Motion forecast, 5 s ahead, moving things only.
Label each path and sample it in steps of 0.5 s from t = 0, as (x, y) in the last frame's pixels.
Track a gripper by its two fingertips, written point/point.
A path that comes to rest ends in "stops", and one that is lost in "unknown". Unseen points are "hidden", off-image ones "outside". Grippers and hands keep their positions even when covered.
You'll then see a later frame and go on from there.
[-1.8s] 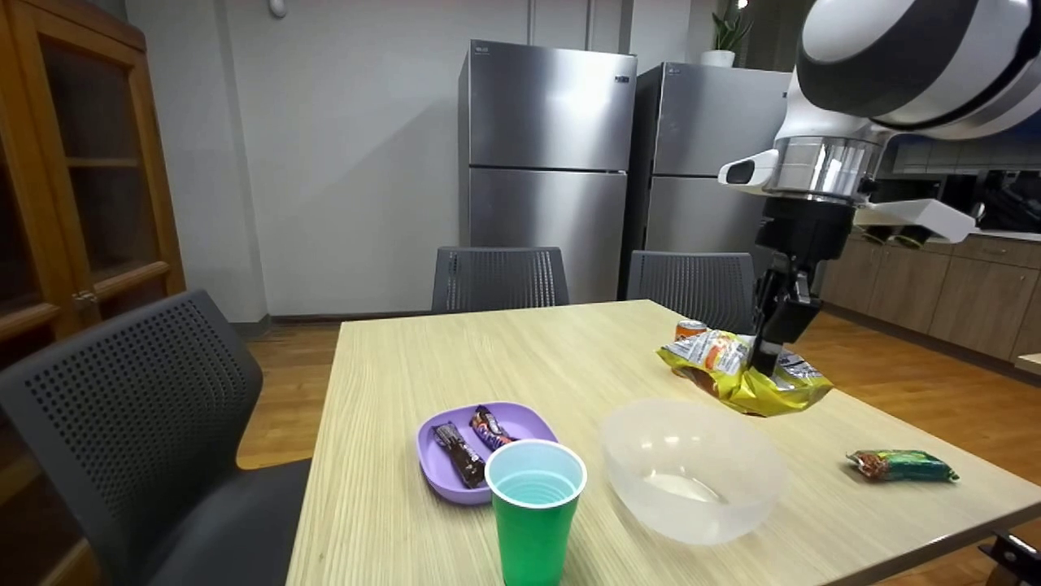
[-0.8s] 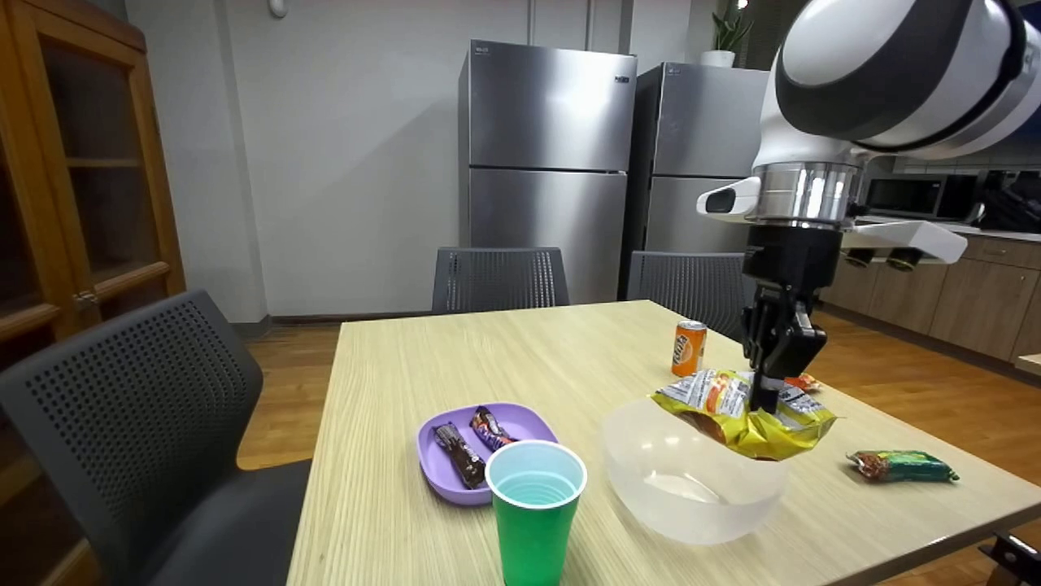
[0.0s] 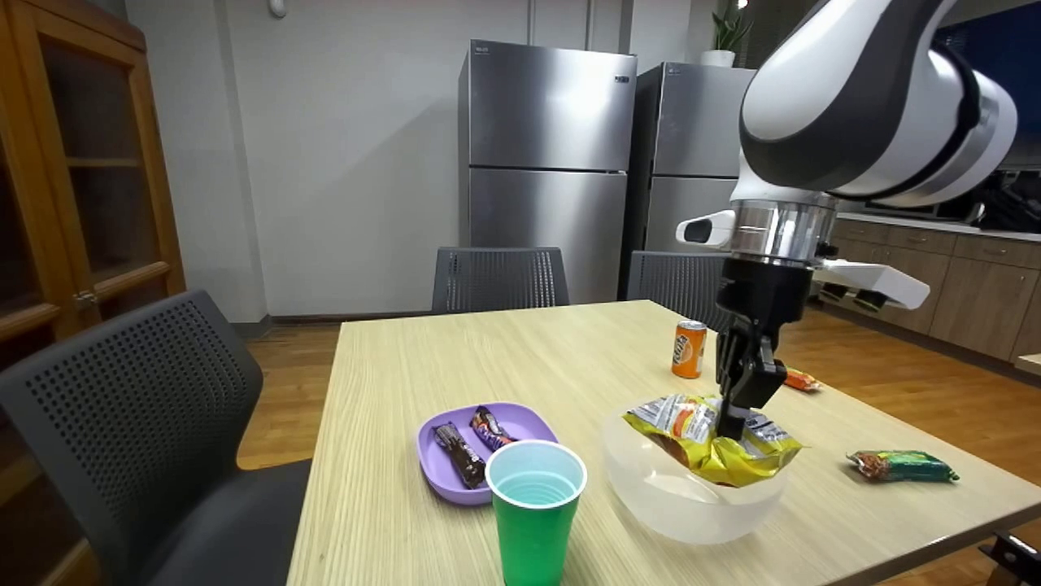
yellow chip bag: (714, 438) (685, 426) (673, 446) (665, 461) stops
gripper: (728, 434)/(728, 435) (697, 423)/(697, 423) (682, 415)/(686, 427) (697, 375)/(704, 404) (732, 327)/(730, 353) (772, 308)/(760, 327) (811, 301)/(791, 316) (831, 312)/(804, 323) (833, 320)/(804, 330) (822, 330)/(793, 339) (821, 329)/(792, 339)

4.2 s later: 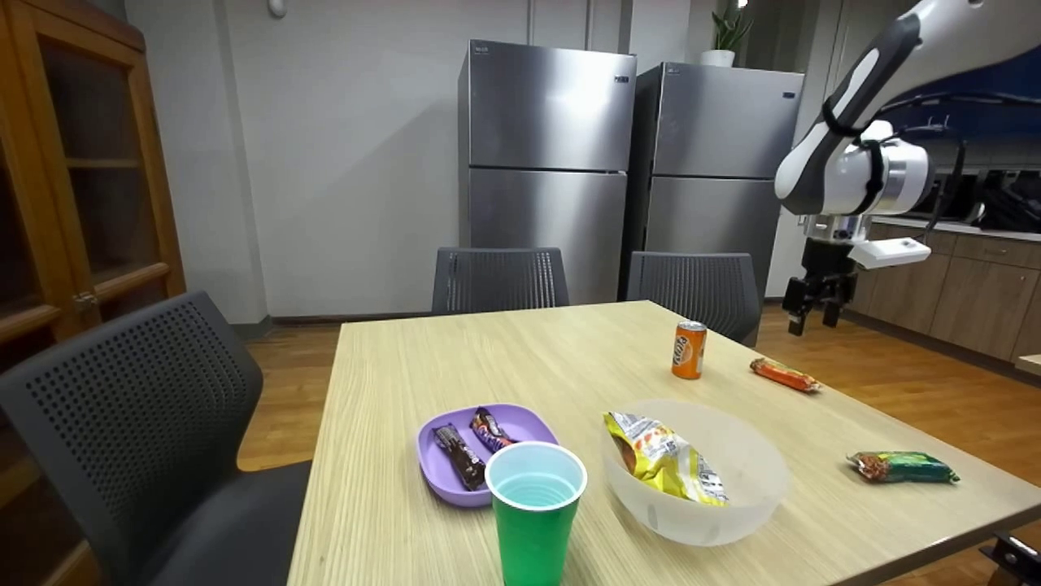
gripper: (827, 324)/(798, 334) (822, 329)/(793, 338) (814, 336)/(785, 345) (804, 354)/(774, 364) (806, 361)/(776, 372) (807, 367)/(783, 375) (802, 371)/(789, 375) (801, 360)/(797, 362) (806, 336)/(805, 336) (813, 335)/(799, 342) (811, 343)/(787, 357)

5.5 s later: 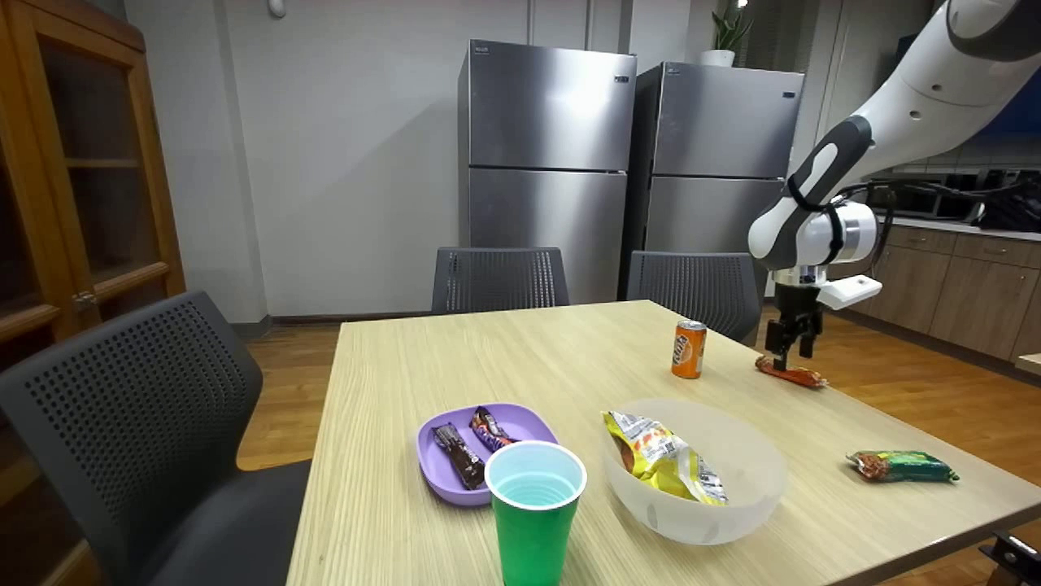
orange snack bar: (791, 373) (791, 373) (790, 373) (789, 372) (791, 369) (792, 366) (800, 343) (808, 317) (802, 303) (783, 299) (749, 299)
gripper: (804, 357)/(782, 370) (799, 365)/(780, 377) (796, 369)/(778, 381) (795, 371)/(779, 382) (792, 377)/(784, 383) (799, 371)/(791, 377) (805, 347)/(796, 353) (813, 321)/(805, 326) (808, 307)/(801, 313) (789, 304)/(783, 310) (753, 302)/(749, 309)

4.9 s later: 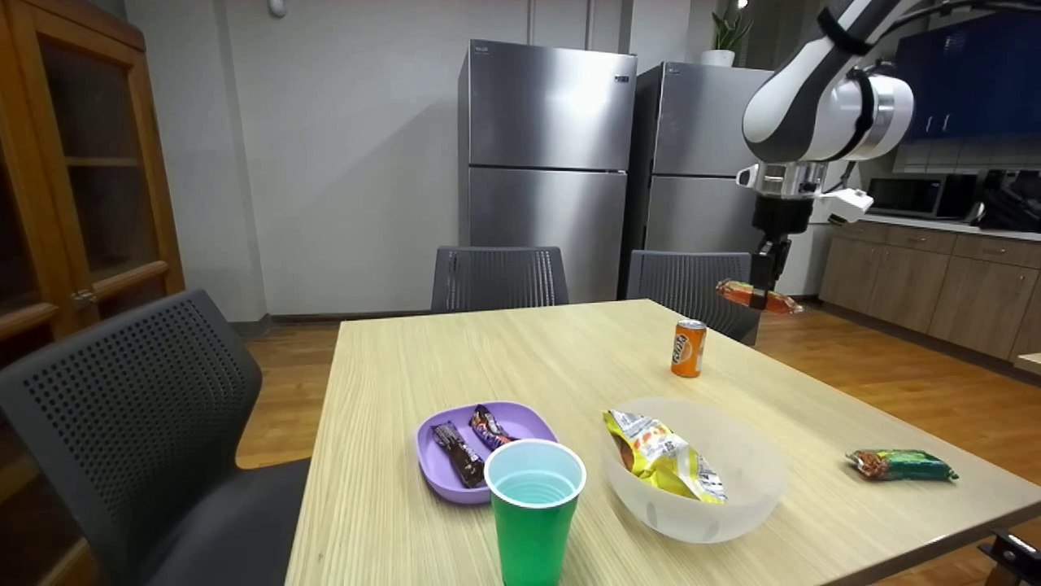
orange snack bar: (760, 298) (718, 302) (678, 312) (636, 318) (590, 323) (555, 334) (532, 358) (520, 390) (525, 405) (520, 426) (517, 433)
gripper: (763, 302)/(759, 309) (721, 304)/(718, 312) (680, 315)/(678, 323) (641, 322)/(639, 331) (595, 327)/(591, 337) (562, 338)/(552, 347) (539, 362)/(524, 370) (530, 395)/(510, 402) (535, 410)/(514, 417) (547, 396)/(504, 409) (551, 364)/(505, 376)

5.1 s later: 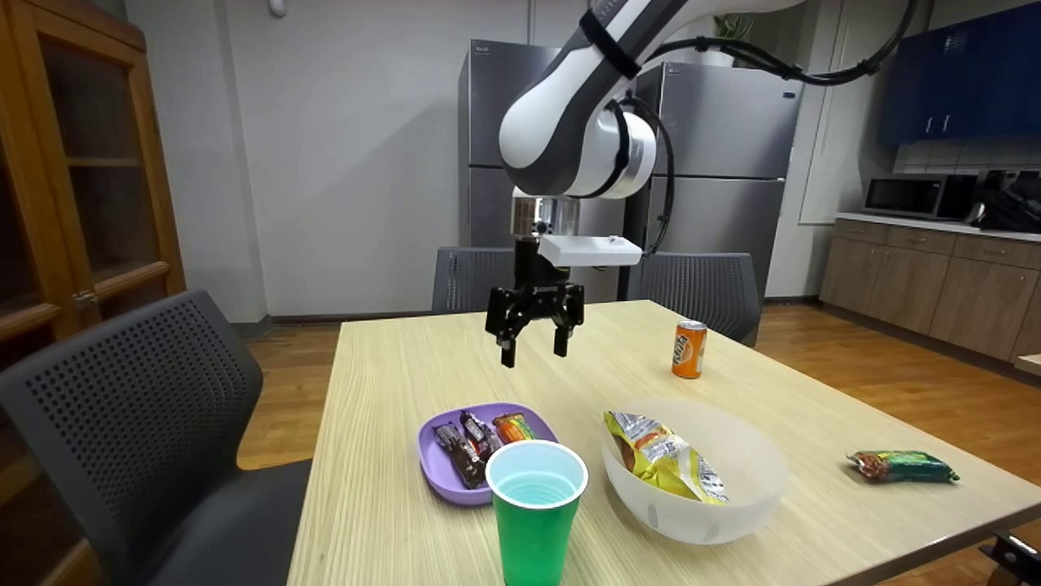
gripper: (556, 355)/(510, 367) (571, 340)/(528, 352) (576, 341)/(533, 352) (631, 324)/(589, 334) (710, 330)/(665, 338) (783, 346)/(734, 352) (828, 368)/(787, 380) (858, 388)/(841, 404) (874, 402)/(878, 424) stops

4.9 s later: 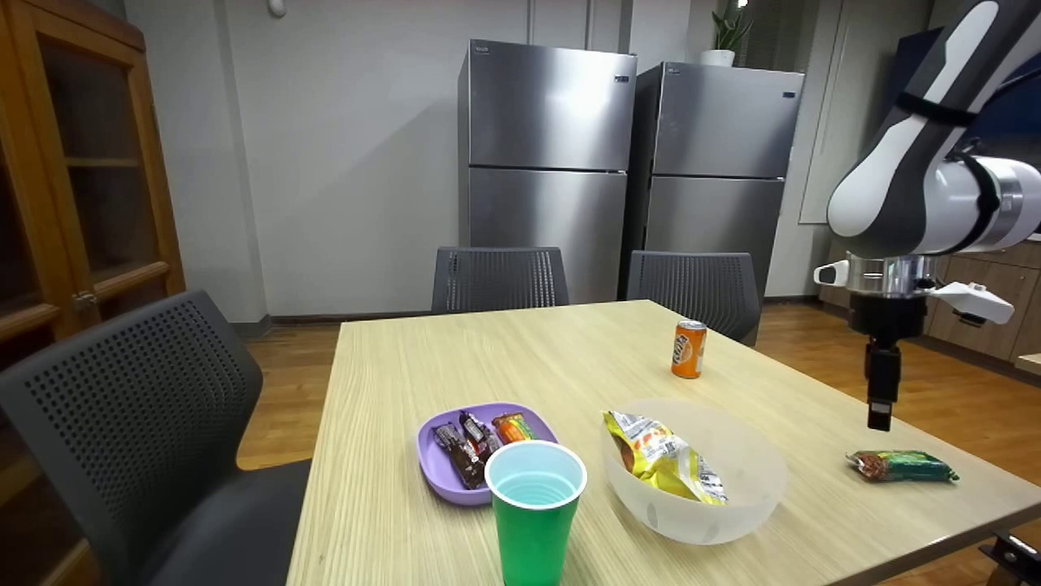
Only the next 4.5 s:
green snack bar: (903, 466) (903, 466) (903, 466) (903, 466) (903, 466) (910, 462) (891, 437) (836, 401) (765, 370) (702, 344)
gripper: (875, 405)/(881, 428) (882, 413)/(899, 439) (883, 423)/(914, 455) (884, 443)/(920, 477) (887, 456)/(914, 482) (897, 461)/(910, 474) (890, 434)/(901, 445) (829, 399)/(836, 408) (760, 368)/(759, 375) (701, 344)/(698, 350)

